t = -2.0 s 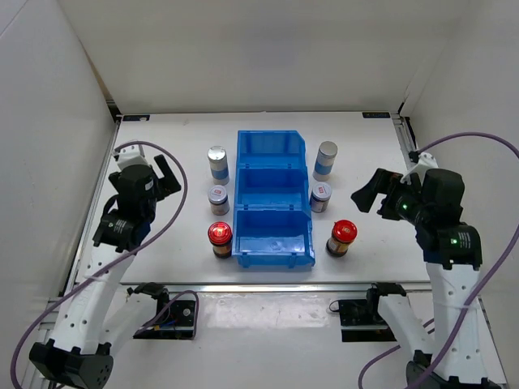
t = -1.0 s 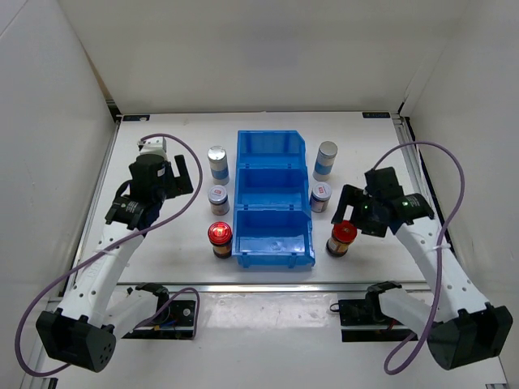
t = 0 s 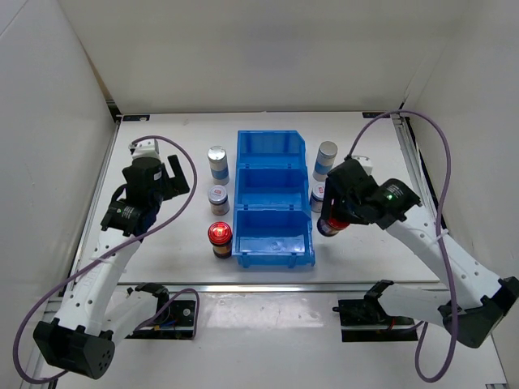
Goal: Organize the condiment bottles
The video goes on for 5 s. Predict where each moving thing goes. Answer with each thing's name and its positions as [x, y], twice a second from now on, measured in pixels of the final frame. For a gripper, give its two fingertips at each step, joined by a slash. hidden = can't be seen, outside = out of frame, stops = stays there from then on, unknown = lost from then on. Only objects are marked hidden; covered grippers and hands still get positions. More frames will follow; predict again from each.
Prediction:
red-lidded sauce jar: [332, 221] [305, 230] [290, 234] stops
red-lidded sauce jar: [221, 240] [221, 240] [221, 240] [221, 240] [220, 239] [215, 236] [207, 229] [233, 230] [249, 231] [253, 233] [254, 233]
robot's left gripper: [154, 185]/[182, 178] [154, 186]/[182, 179] [166, 193]/[193, 185] [200, 208]/[226, 208] [206, 234]/[232, 232] [206, 232]/[229, 230] [194, 215]/[219, 213] [227, 202]/[252, 202] [240, 224]/[265, 225] [242, 228]/[265, 229] [243, 225]/[270, 226]
robot's right gripper: [324, 213]/[349, 216] [288, 227]/[312, 225] [277, 230]/[299, 228] [277, 222]/[308, 220] [287, 229]/[318, 228] [288, 229]/[319, 228] [292, 228]/[323, 228] [314, 222]/[346, 225] [318, 225]/[350, 229] [319, 226]/[352, 228] [321, 224]/[353, 223]

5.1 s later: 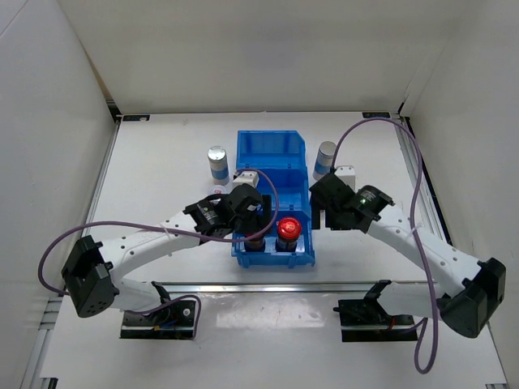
small white-lidded jar: hidden [320, 197] [320, 197] [319, 193] [310, 171] [294, 187] [291, 191] stops
robot's left gripper: [244, 223]/[271, 225] [223, 167]/[253, 171] [181, 187]/[210, 190] [184, 179]/[213, 182] [183, 179]/[213, 181] [183, 179]/[213, 181] [192, 181]/[221, 185] [204, 193]/[231, 196] [199, 194]/[224, 194] [204, 192]/[228, 191] [208, 198]/[227, 198]
robot's right gripper: [321, 222]/[353, 222] [316, 197]/[346, 198] [310, 189]/[338, 191] [312, 193]/[331, 194] [301, 168]/[322, 167] [283, 187]/[302, 185] [278, 188]/[304, 186] [293, 167]/[324, 167] [305, 181]/[334, 179] [307, 182]/[337, 179] [309, 184]/[339, 181]

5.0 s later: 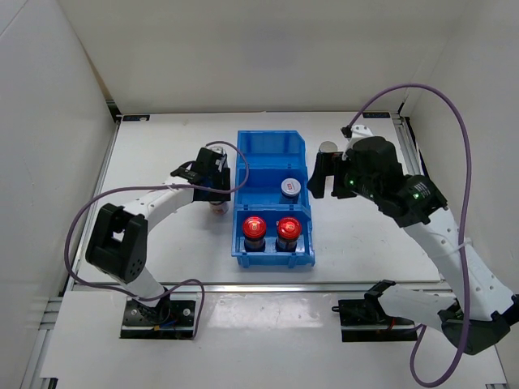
small white-lidded jar: [218, 200] [237, 168] [250, 176] [255, 188] [259, 193] stops
silver-capped blue-label shaker: [325, 160] [325, 160] [325, 160] [325, 160] [325, 160] [325, 160] [324, 155] [308, 144] [289, 143] [288, 147] [288, 147]
robot's left gripper: [208, 197]/[227, 198] [197, 168]/[220, 167] [241, 171]/[262, 174] [247, 189]/[266, 192] [234, 164]/[261, 168] [198, 169]/[226, 174] [198, 165]/[227, 171] [193, 156]/[223, 155] [181, 148]/[211, 142] [199, 153]/[227, 152] [195, 149]/[222, 149]
robot's right gripper: [309, 184]/[339, 181] [312, 191]/[342, 188] [315, 195]/[346, 193] [326, 199]/[358, 199] [324, 179]/[356, 182] [317, 145]/[344, 149] [318, 156]/[335, 159] [294, 126]/[312, 126] [282, 150]/[298, 149] [295, 146]/[322, 146] [347, 191]/[381, 192]

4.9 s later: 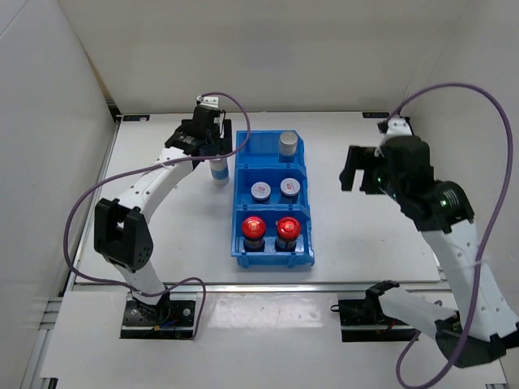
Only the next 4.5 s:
silver-capped blue-label shaker: [218, 165] [218, 165] [218, 165] [223, 152] [252, 138] [261, 149] stops
robot's left gripper: [197, 147]/[224, 147] [201, 150]/[226, 149] [208, 152]/[227, 152] [213, 140]/[231, 140] [237, 118]/[256, 118] [253, 140]/[270, 141] [248, 136]/[274, 138] [175, 163]/[207, 165] [157, 205]/[187, 214] [165, 206]/[194, 216]
robot's right gripper: [342, 175]/[375, 175] [364, 216]/[399, 218] [377, 224]/[413, 228] [370, 220]/[405, 223] [370, 221]/[405, 223] [369, 221]/[404, 223] [369, 219]/[404, 221] [361, 219]/[395, 219] [348, 224]/[379, 218] [353, 223]/[386, 219]

